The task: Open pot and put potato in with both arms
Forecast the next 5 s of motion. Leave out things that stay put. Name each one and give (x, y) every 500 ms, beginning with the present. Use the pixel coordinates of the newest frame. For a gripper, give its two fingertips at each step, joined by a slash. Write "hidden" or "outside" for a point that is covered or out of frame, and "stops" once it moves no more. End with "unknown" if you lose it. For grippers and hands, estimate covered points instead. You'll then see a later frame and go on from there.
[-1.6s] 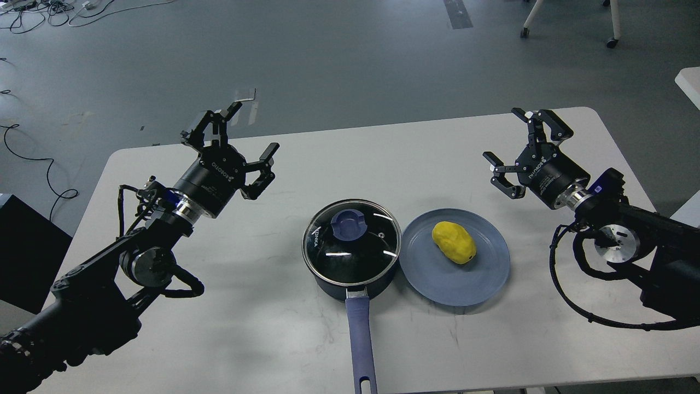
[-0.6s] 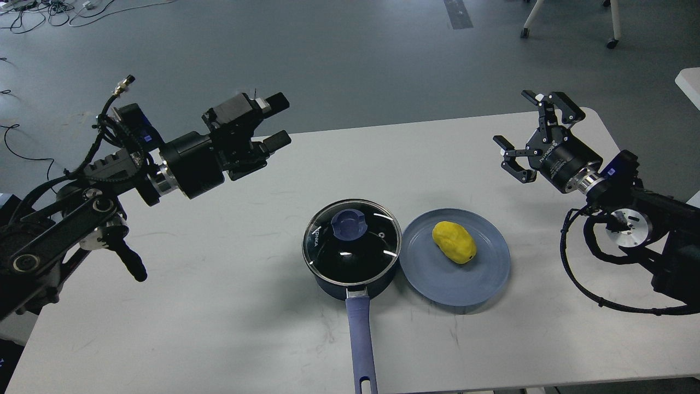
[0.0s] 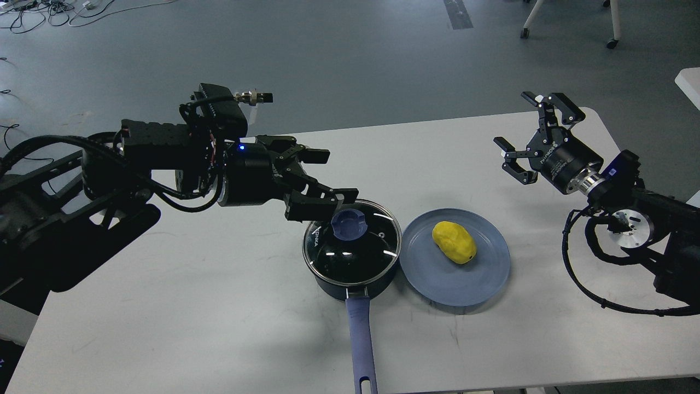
glass lid with blue knob: (351, 242) (351, 242) (351, 242) (351, 242) (351, 242) (348, 232) (299, 213) (211, 238) (200, 264) (200, 276) (206, 281)
robot's left gripper: (358, 198)/(333, 163) (359, 241)/(338, 203) (356, 246)/(335, 212) (359, 253)/(338, 218) (361, 252)/(343, 221) (363, 244)/(351, 223) (316, 204)/(303, 182) (214, 245)/(198, 228) (211, 262)/(194, 247) (209, 276)/(189, 260) (215, 283)/(192, 264)

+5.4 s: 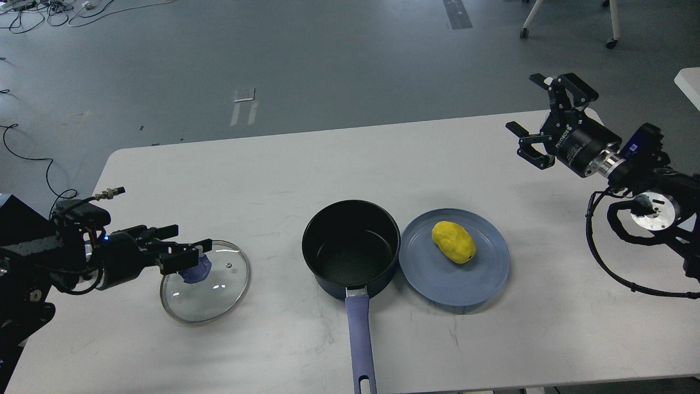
yellow potato: (454, 242) (454, 242) (454, 242) (454, 242) (454, 242) (454, 242) (452, 237) (445, 213) (379, 199) (356, 216) (358, 224)
robot's left gripper: (215, 252)/(185, 238) (174, 125)/(170, 156) outside/(160, 50) (144, 8)/(190, 66) (143, 10)/(190, 68) stops
robot's right gripper: (531, 78)/(507, 123) (446, 72)/(462, 105) (436, 188)/(465, 175) (434, 239)/(461, 215) (442, 249)/(468, 222) (441, 257)/(465, 231) (448, 255)/(462, 240) (446, 229)/(455, 220) (384, 197)/(394, 186) (348, 227)/(358, 217) (354, 239)/(372, 221)

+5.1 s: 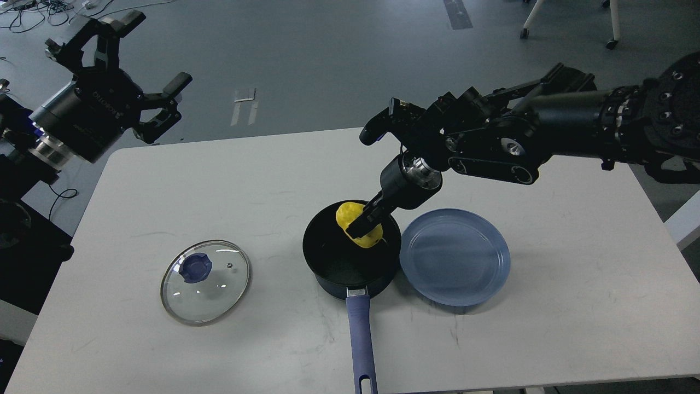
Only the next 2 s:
yellow potato: (359, 224) (350, 231) (362, 267) stops
robot's left gripper: (139, 12)/(186, 69) (139, 15)/(186, 72) (140, 15)/(186, 72) (166, 38)/(209, 91) (192, 69)/(231, 116)
robot's right gripper: (352, 237)/(371, 219) (352, 236)/(375, 216) (343, 184)/(371, 171) (437, 92)/(454, 121) (526, 76)/(504, 120)

